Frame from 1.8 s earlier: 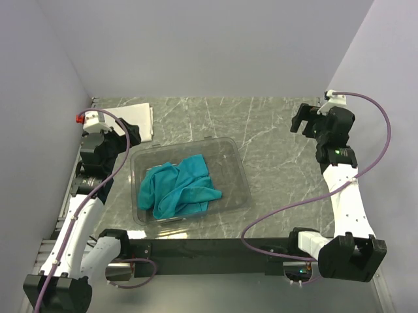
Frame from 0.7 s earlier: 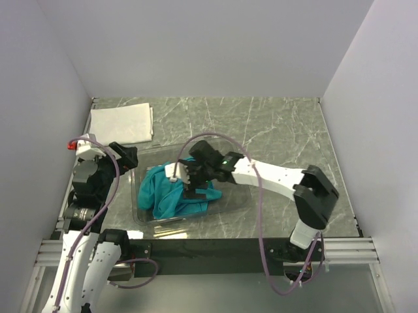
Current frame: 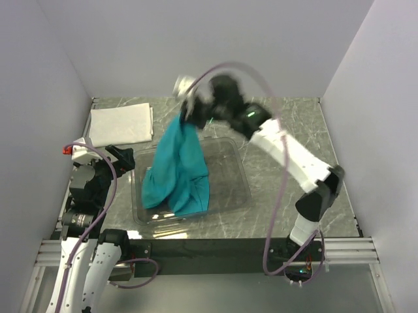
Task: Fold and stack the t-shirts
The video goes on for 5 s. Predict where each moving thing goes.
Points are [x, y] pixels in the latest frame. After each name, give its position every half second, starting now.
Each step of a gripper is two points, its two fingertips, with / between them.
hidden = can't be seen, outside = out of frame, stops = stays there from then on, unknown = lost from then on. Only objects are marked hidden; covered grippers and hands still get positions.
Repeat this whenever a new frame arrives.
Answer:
teal t-shirt: [177, 171] [258, 74] [269, 153] [271, 176] [270, 183] [269, 189] [268, 191] [268, 191] [267, 191] [263, 190] [262, 190]
clear plastic bin: [189, 181] [189, 181] [189, 181] [189, 181] [189, 181] [189, 181] [188, 182] [179, 169] [187, 137] [227, 115] [270, 116]
robot's left gripper: [110, 158]/[130, 148] [110, 151]/[130, 142] [112, 149]/[133, 141] [114, 149]/[134, 141] [116, 148]/[137, 141] [115, 148]/[135, 140] [115, 151]/[135, 143] [115, 149]/[135, 141] [106, 144]/[128, 135] [105, 143]/[126, 134] [114, 142]/[134, 134]
robot's right gripper: [176, 120]/[176, 120] outside [285, 63]/[285, 63] [272, 163]/[272, 163] [264, 183]/[279, 166] [234, 147]/[247, 139] [225, 152]/[236, 149] [216, 137]/[218, 137] [226, 103]/[228, 103] [272, 94]/[275, 95] [320, 132]/[323, 134]

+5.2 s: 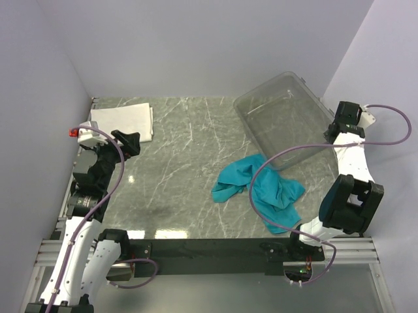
teal t-shirt: [262, 190] [260, 190] [260, 190] [260, 190] [260, 190] [260, 190] [260, 190] [260, 190] [260, 190] [240, 181] [222, 153]
clear plastic bin: [287, 121] [286, 127] [286, 127] [286, 127] [297, 125] [311, 125] stops
robot's left gripper: [117, 140]/[137, 133] [118, 140]/[138, 133] [119, 141]/[139, 134] [119, 145]/[138, 139] [120, 146]/[139, 140] [121, 146]/[140, 139] [162, 153]/[177, 156] [205, 184]/[217, 195] [218, 182]/[219, 182] [197, 168]/[197, 168] [164, 157]/[164, 157]
robot's right gripper: [331, 139]/[333, 142] [324, 133]/[336, 145] [239, 141]/[253, 135] [249, 145]/[262, 139] [266, 143]/[268, 142] [277, 136]/[279, 135] [265, 135]/[279, 128] [266, 196]/[268, 181] [272, 206]/[274, 193] [261, 156]/[261, 156] [263, 103]/[263, 103]

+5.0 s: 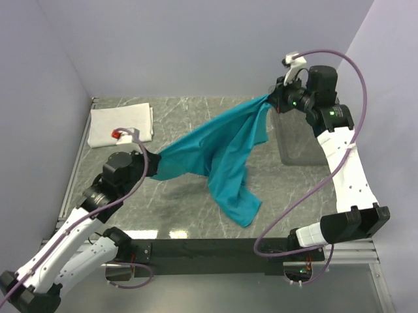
teal t-shirt: [221, 154] [225, 142] [257, 102] [226, 148] [200, 180] [193, 183] [193, 186] [193, 186] [193, 186] [193, 186] [187, 178]
robot's left gripper: [159, 155]/[159, 155] [167, 142]/[167, 142] [181, 112]/[181, 112] [169, 139]/[169, 139] [144, 187]/[144, 187] [132, 182]/[143, 165] [164, 148]/[181, 154] [187, 151]/[195, 161] [190, 152]/[196, 158] [193, 152]/[193, 152] [176, 113]/[176, 113]
robot's right gripper: [267, 98]/[267, 98] [267, 87]/[267, 87] [338, 18]/[338, 18] [243, 49]/[243, 49] [179, 140]/[179, 139] [180, 116]/[190, 102] [233, 169]/[236, 158] [243, 175]/[248, 166] [244, 178]/[249, 170] [248, 182]/[253, 173] [250, 181]/[256, 173]

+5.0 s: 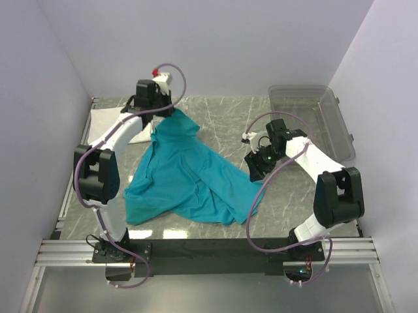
teal t-shirt: [187, 177] [187, 177] [190, 175] [199, 165] [208, 154] [209, 153] [209, 154] [210, 155] [210, 155] [206, 157] [202, 159]
robot's left gripper: [175, 110]/[175, 110] [176, 109]/[176, 109] [173, 108]/[173, 108] [168, 103]/[168, 103] [160, 97]/[160, 97] [152, 94]/[165, 90] [158, 182]/[167, 178] [162, 172]/[172, 168] [166, 175]/[166, 175] [137, 180]/[137, 180] [138, 191]/[143, 184]
robot's right gripper: [250, 181]/[257, 173] [257, 186]/[264, 178] [260, 169]/[260, 169] [261, 117]/[261, 117] [268, 101]/[268, 101] [248, 118]/[259, 109] [255, 186]/[261, 175] [255, 187]/[263, 178] [255, 187]/[262, 178] [254, 186]/[262, 177] [260, 187]/[268, 177]

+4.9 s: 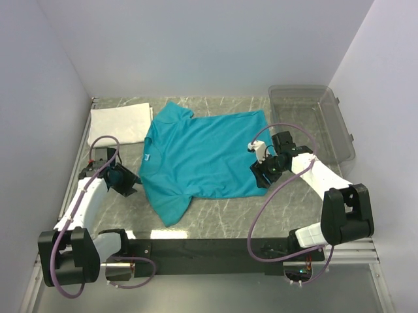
teal t-shirt: [202, 159] [202, 159] [201, 159] [197, 158] [197, 158] [197, 158] [197, 158] [198, 158] [196, 165] stops
robot's left gripper: [136, 190]/[141, 183] [146, 209]/[152, 198] [144, 202]/[151, 191] [143, 198]/[150, 187] [143, 198]/[150, 187] [144, 200]/[150, 189] [152, 204]/[155, 201] [152, 200]/[152, 200] [151, 210]/[151, 210] stops
robot's right gripper: [258, 186]/[266, 177] [264, 197]/[272, 190] [260, 185]/[260, 185] [217, 163]/[222, 155] [233, 162]/[240, 154] [229, 161]/[234, 157] [237, 161]/[237, 161] [264, 178]/[264, 178] [267, 197]/[272, 190] [243, 188]/[250, 182] [252, 187]/[252, 187]

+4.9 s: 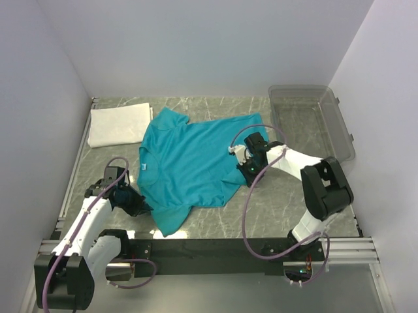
teal t-shirt: [196, 166] [206, 175] stops
robot's left gripper: [152, 209]/[152, 209] [148, 211]/[148, 211] [141, 214]/[150, 203] [144, 140]/[155, 131] [163, 110]/[172, 105] [169, 116]/[177, 113] [169, 117]/[177, 114] [174, 117]/[174, 117] [164, 119]/[164, 119] [153, 120]/[153, 120] [148, 119]/[148, 119]
robot's right gripper: [249, 185]/[249, 185] [289, 214]/[289, 214] [294, 207]/[297, 197] [250, 138]/[257, 133] [252, 123]/[261, 121] [251, 132]/[261, 130] [251, 132]/[260, 130] [252, 130]/[262, 128] [251, 129]/[262, 126] [255, 128]/[265, 125] [255, 123]/[264, 118]

